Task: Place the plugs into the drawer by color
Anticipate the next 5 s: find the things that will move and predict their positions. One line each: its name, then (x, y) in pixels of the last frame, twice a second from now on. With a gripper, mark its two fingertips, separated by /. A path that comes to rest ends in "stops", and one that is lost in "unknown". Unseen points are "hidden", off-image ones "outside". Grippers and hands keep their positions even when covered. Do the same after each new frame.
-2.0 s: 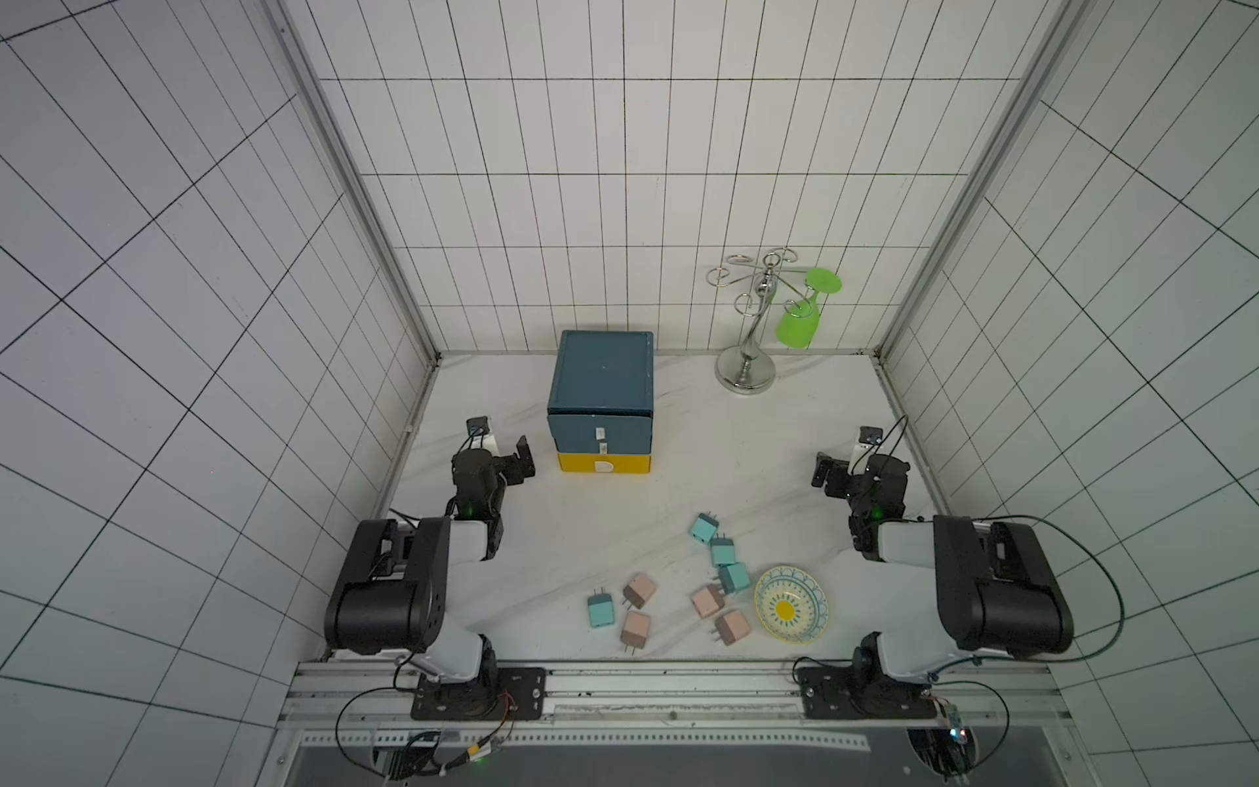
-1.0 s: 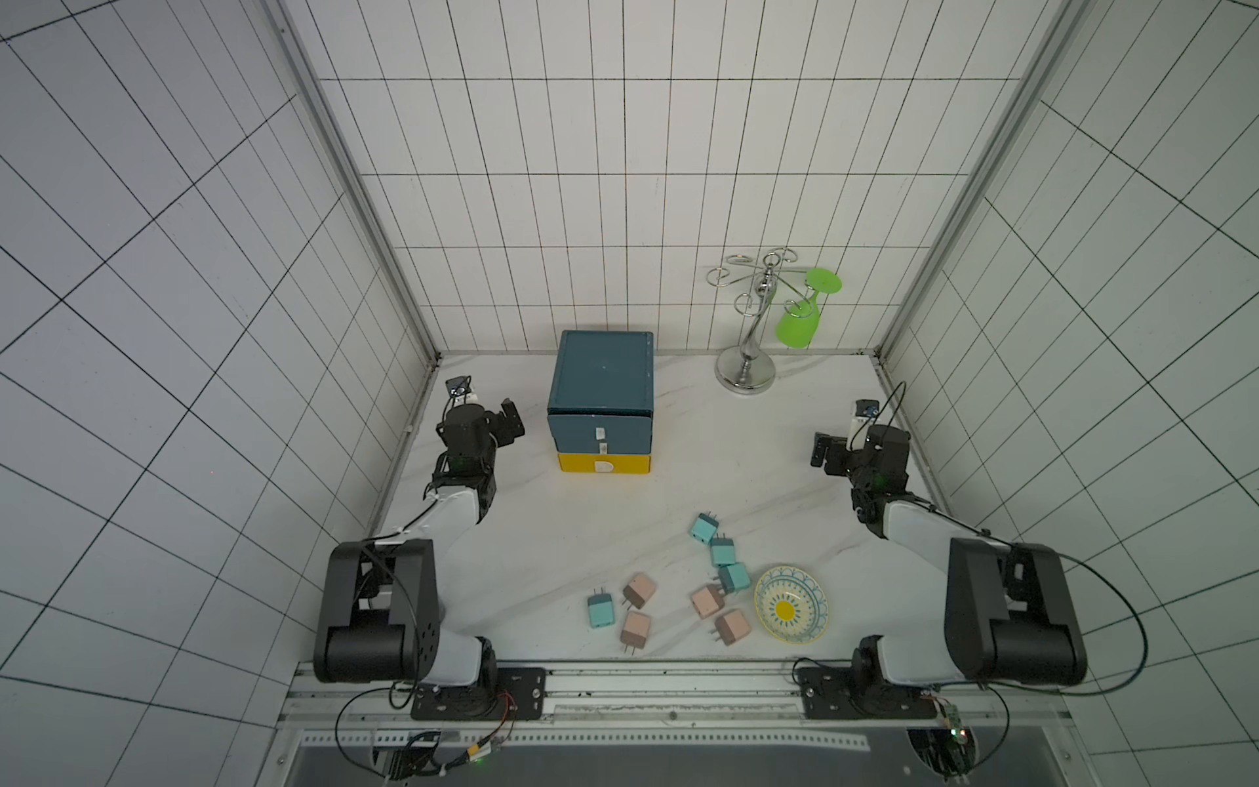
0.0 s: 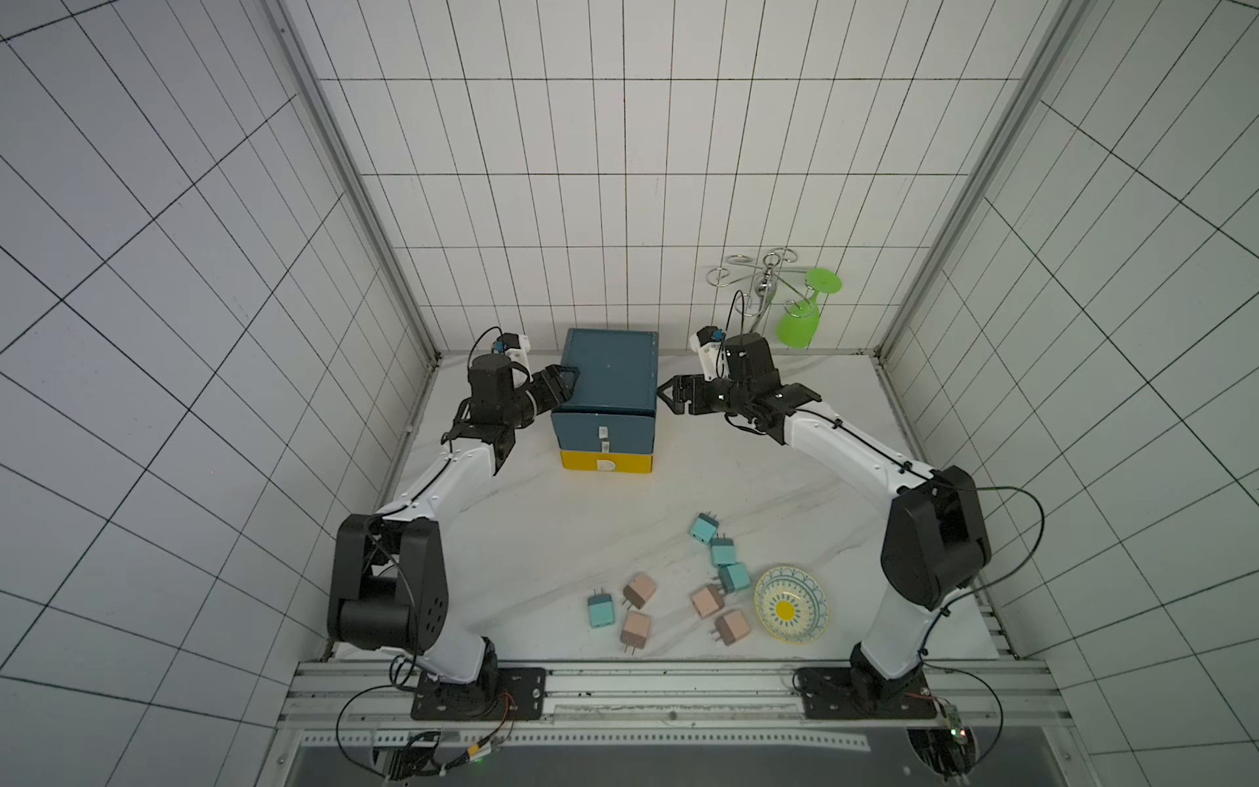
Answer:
teal and yellow drawer cabinet: (606, 401) (627, 399) (649, 397) stops
teal drawer: (604, 423) (627, 421) (651, 421) (651, 421) (651, 421) (651, 421) (653, 436) stops
robot's left gripper: (558, 382)/(579, 372) (594, 386)/(612, 379) (583, 400)/(604, 388) (636, 454)/(650, 442) (647, 431)/(653, 425) (651, 427)/(653, 425) (655, 463)/(655, 462) (646, 492)/(655, 487) (618, 517)/(638, 512) (580, 580)/(608, 574) (570, 606)/(605, 605)
robot's right gripper: (657, 391)/(688, 388) (661, 381)/(689, 382) (681, 382)/(702, 385) (681, 383)/(703, 386) (682, 383)/(703, 386) (683, 384)/(702, 387) (683, 383)/(702, 386) (680, 381)/(701, 385) (694, 385)/(721, 391) (741, 460)/(774, 463) (740, 491)/(774, 492)

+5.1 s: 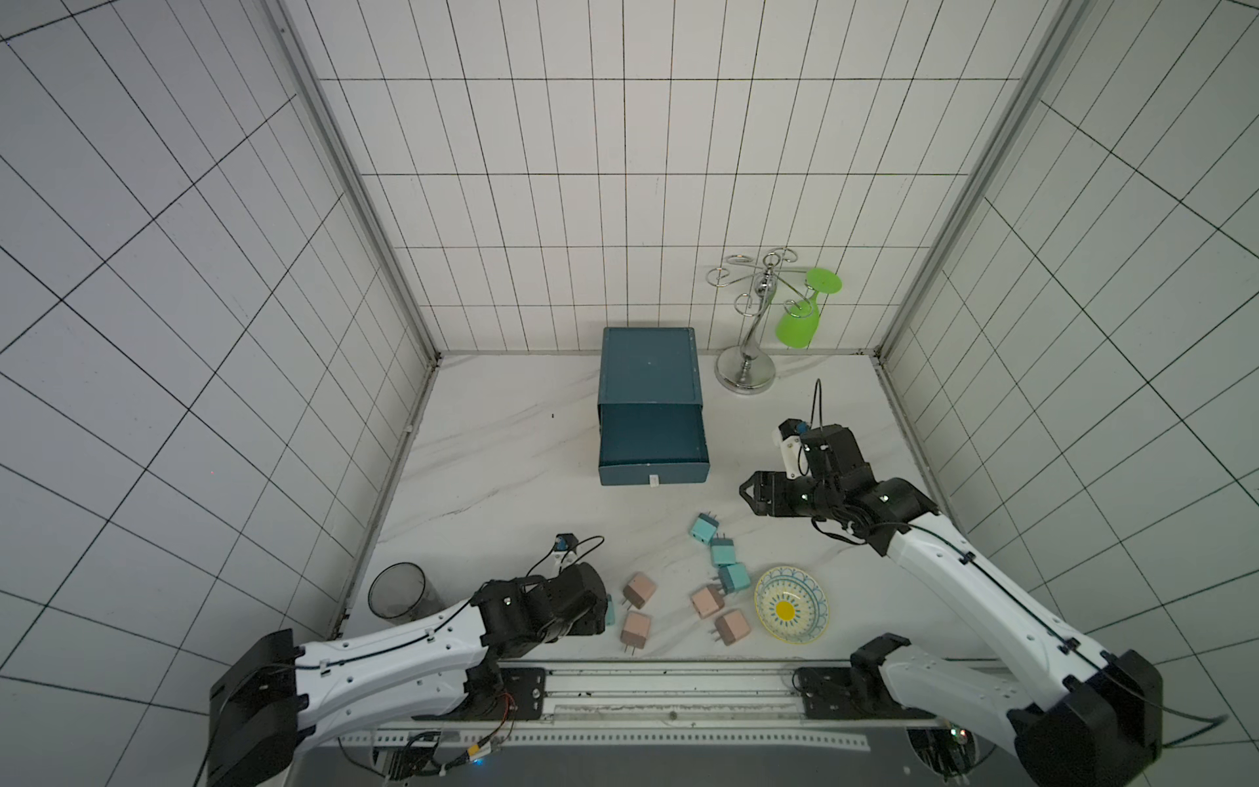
teal plug: (600, 610) hidden hidden (627, 531) (632, 437) hidden (629, 441) stops
robot's left gripper: (570, 606)/(606, 605) (588, 602)/(624, 605) (599, 600)/(620, 602) (614, 542)/(636, 543) (626, 438)/(649, 437) (619, 428)/(642, 429) (618, 438)/(639, 440) (620, 440)/(643, 442) (616, 429)/(652, 430) (605, 444)/(638, 440) (601, 465)/(632, 465)
robot's right gripper: (740, 491)/(773, 491) (741, 495)/(774, 495) (740, 496)/(773, 496) (722, 500)/(745, 494) (716, 502)/(737, 491) (725, 498)/(749, 488) (724, 499)/(748, 490) (724, 498)/(750, 489) (727, 503)/(756, 494) (731, 527)/(764, 526) (699, 520)/(730, 523)

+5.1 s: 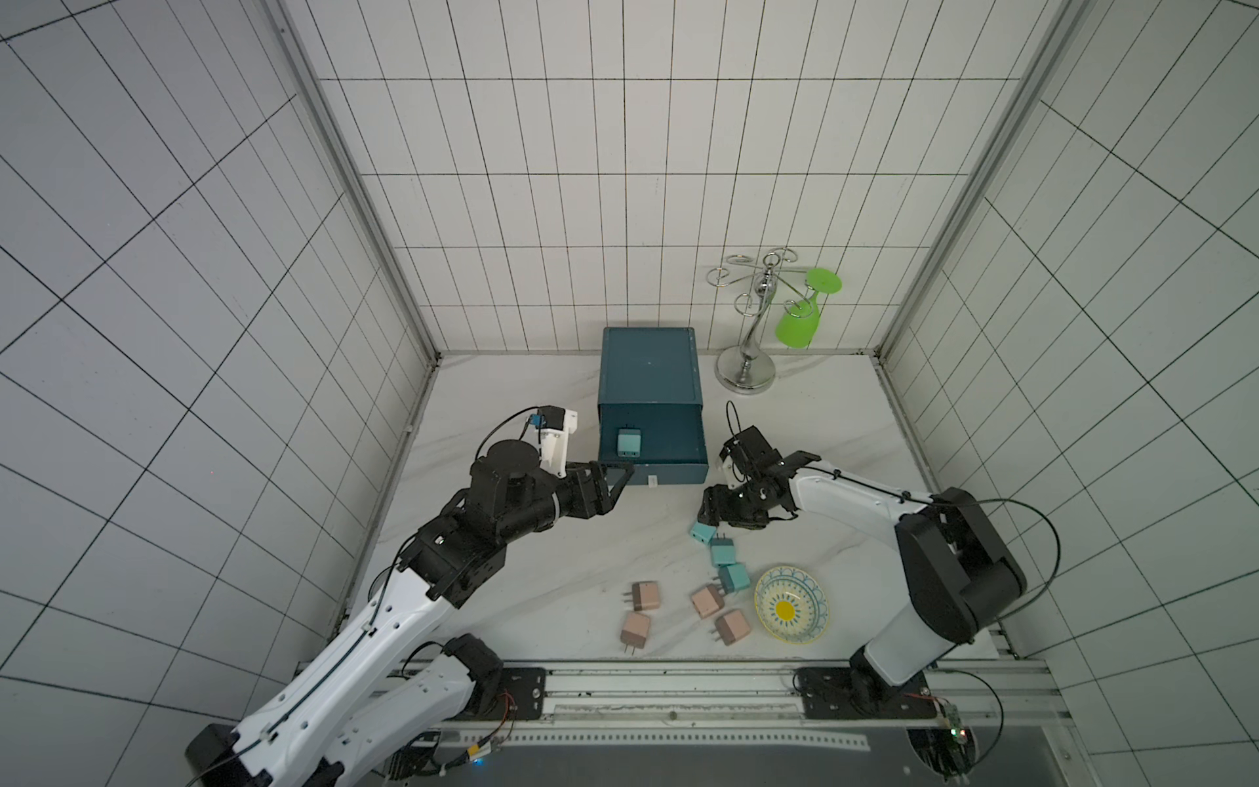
teal plug: (704, 527) (707, 519) (710, 515) (712, 514) (712, 512) (712, 502) (704, 472) (696, 443) hidden hidden hidden
robot's right gripper: (698, 519)/(728, 522) (707, 516)/(725, 517) (706, 508)/(732, 508) (715, 521)/(744, 517) (711, 521)/(741, 513) (703, 517)/(729, 511) (717, 507)/(737, 504) (706, 454)/(728, 451) (675, 449)/(698, 445) stops

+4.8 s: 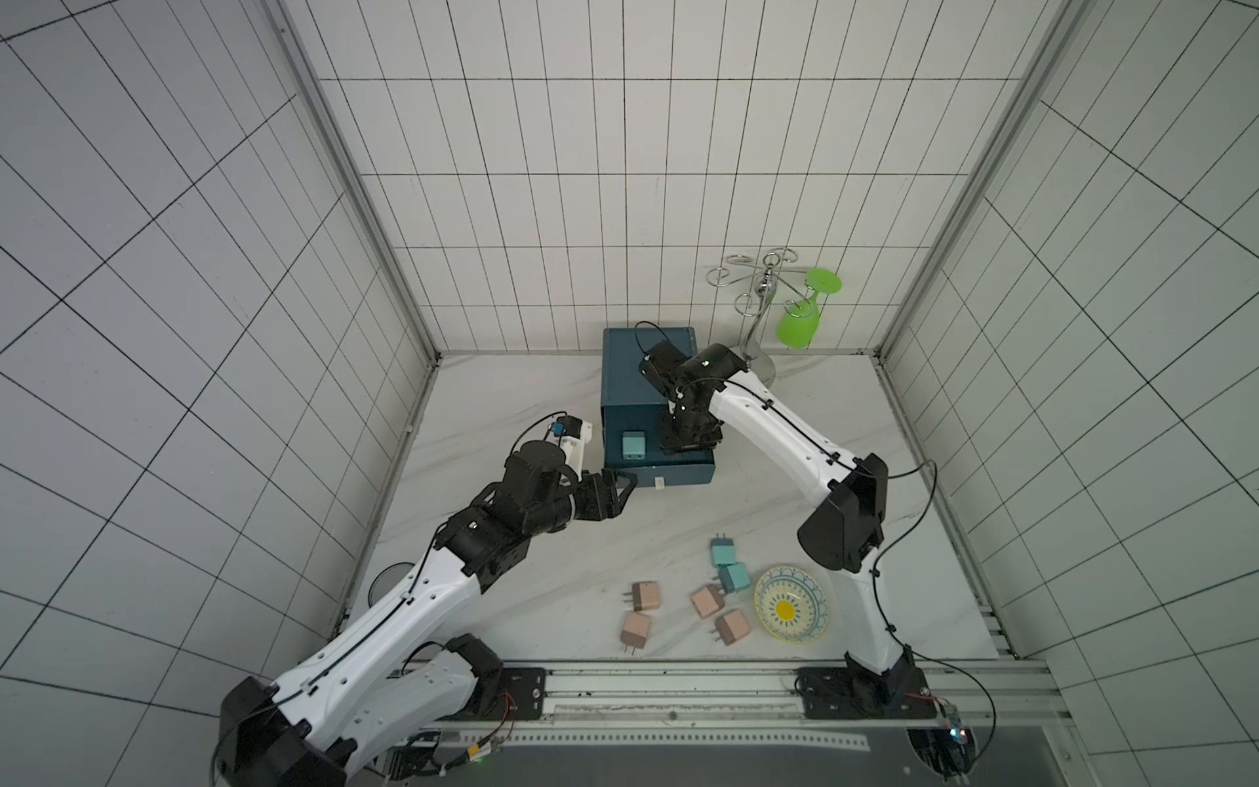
teal plug: (722, 551) (722, 551) (722, 551) (722, 551) (722, 551) (724, 551) (730, 546) (741, 511) (702, 473) (669, 442) (667, 449)
robot's right gripper: (673, 449)/(696, 446) (669, 448)/(697, 445) (694, 435)/(727, 433) (736, 536)/(768, 533) (710, 533)/(742, 534) (712, 544)/(740, 544) (716, 545)/(737, 544) (732, 495)/(753, 496) (678, 434)/(699, 431) (652, 433)/(672, 430) (653, 444)/(673, 439)

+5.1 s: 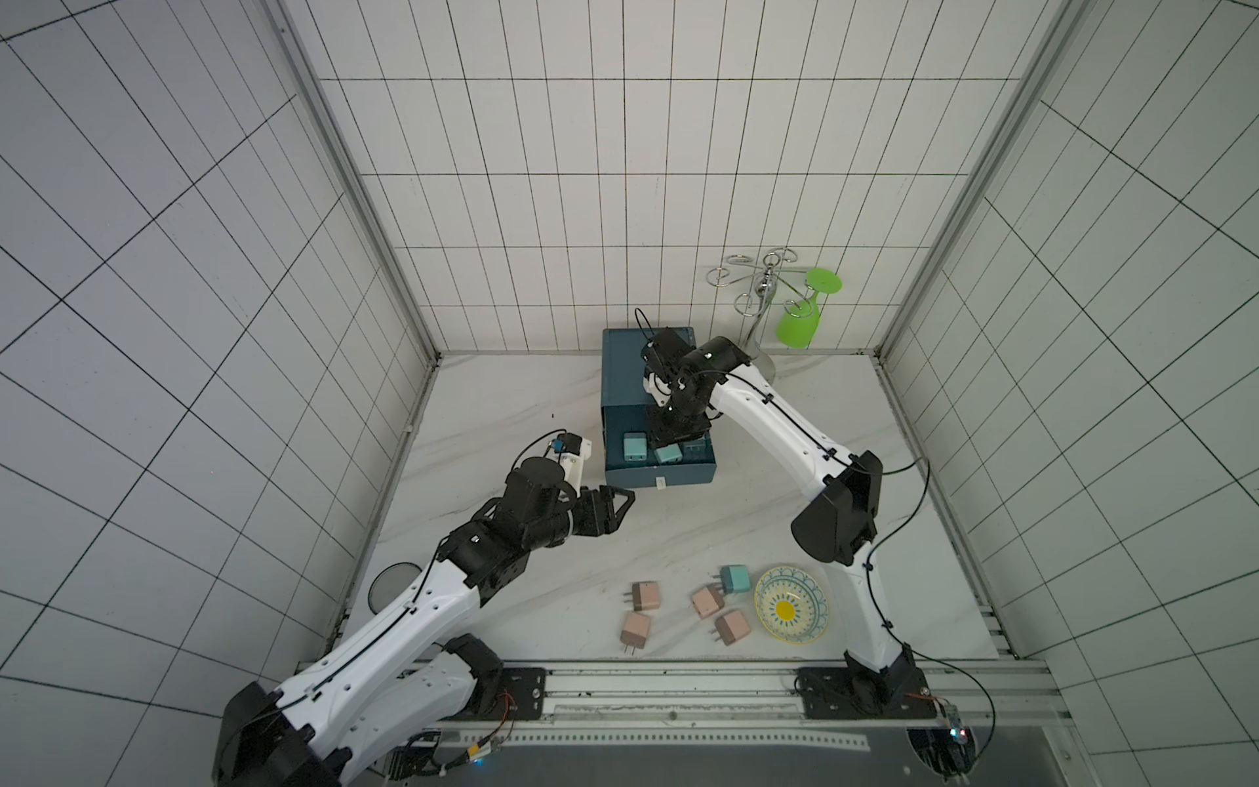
robot's left gripper: (605, 496)/(633, 496) (602, 496)/(633, 496) (606, 500)/(634, 507) (714, 563)/(743, 603) (715, 555)/(742, 593) (720, 554)/(744, 591) (725, 561)/(746, 594) (726, 569)/(742, 596) (723, 566)/(737, 585) (736, 530)/(753, 549) (653, 436)/(678, 442)
robot's right gripper: (653, 444)/(673, 439) (654, 435)/(681, 428) (731, 483)/(761, 476) (779, 524)/(808, 528) (781, 510)/(806, 516) (777, 508)/(799, 513) (776, 511)/(799, 515) (776, 512)/(798, 517) (775, 510)/(797, 514) (782, 504)/(803, 505) (774, 508)/(793, 509)

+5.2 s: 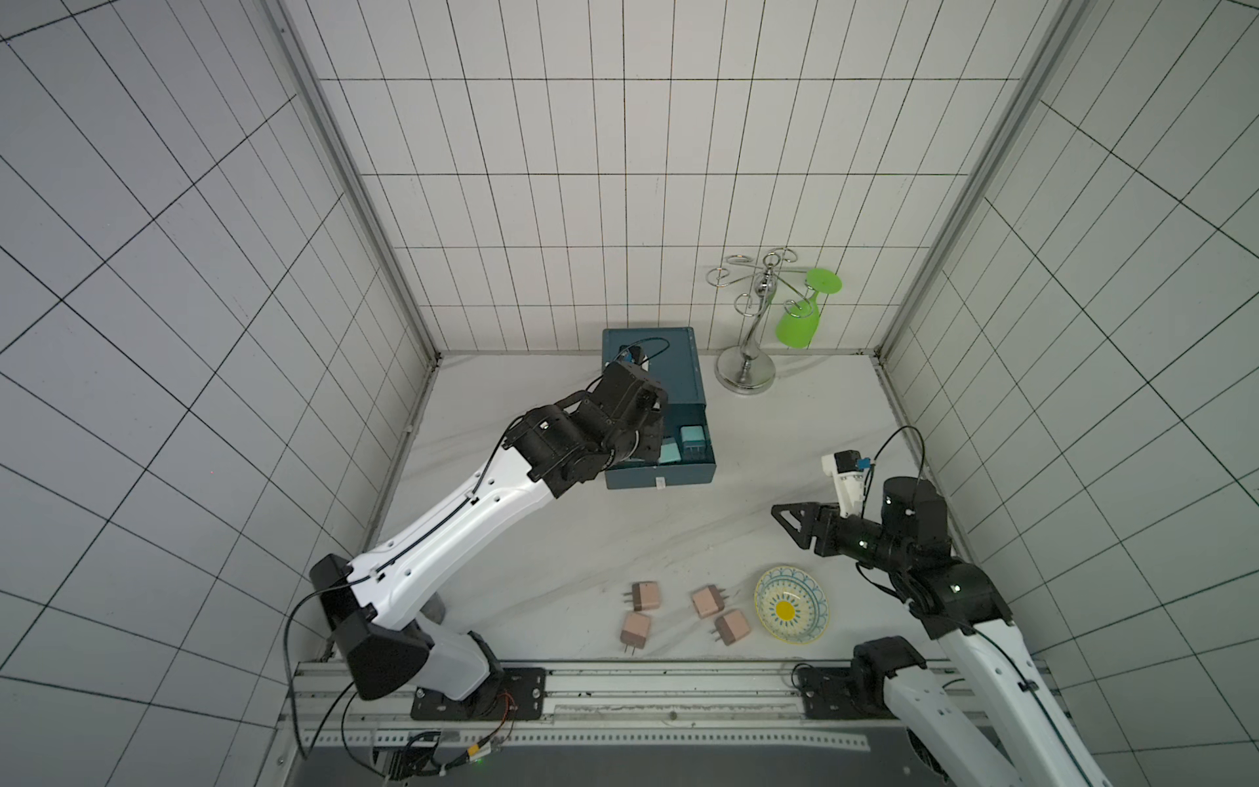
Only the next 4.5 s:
teal drawer: (657, 445) (657, 445) (657, 445) (657, 445) (657, 445) (657, 445) (657, 445) (655, 433) (651, 418) (649, 413)
robot's left gripper: (633, 422)/(658, 425) (629, 436)/(652, 438) (636, 430)/(658, 433) (636, 420)/(657, 423) (633, 421)/(662, 424) (603, 393)/(637, 391) (595, 388)/(622, 384) (604, 383)/(611, 381) (604, 381)/(611, 380) (594, 395)/(614, 392)
robot's right gripper: (772, 509)/(790, 509) (770, 508)/(788, 509) (770, 509)/(788, 509) (768, 510)/(786, 511) (767, 510)/(785, 512) (720, 529)/(737, 520) (673, 516)/(693, 505) (659, 482)/(677, 473) (639, 439)/(655, 432) (640, 427)/(657, 419)

